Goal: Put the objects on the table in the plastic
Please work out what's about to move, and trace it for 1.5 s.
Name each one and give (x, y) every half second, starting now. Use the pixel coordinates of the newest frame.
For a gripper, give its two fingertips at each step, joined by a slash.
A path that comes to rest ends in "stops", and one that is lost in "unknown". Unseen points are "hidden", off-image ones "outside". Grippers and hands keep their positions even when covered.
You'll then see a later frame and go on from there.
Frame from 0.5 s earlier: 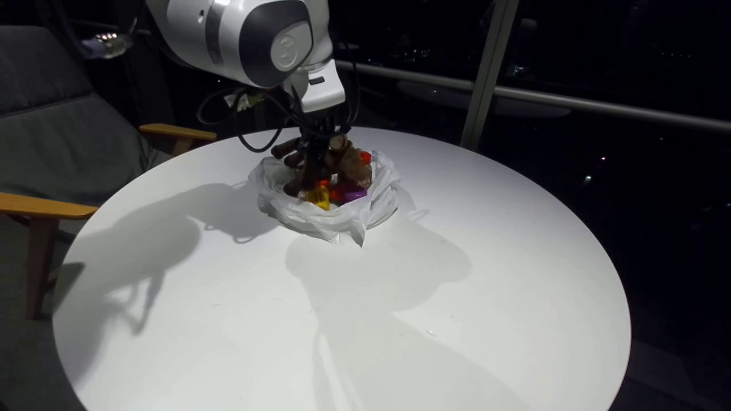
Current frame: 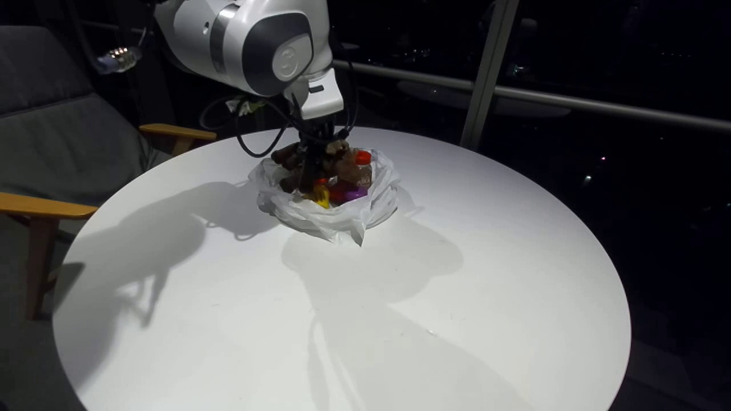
gripper: (319, 168)/(322, 164) (310, 166)/(323, 146) (279, 133)/(293, 102) (185, 139)/(194, 100)

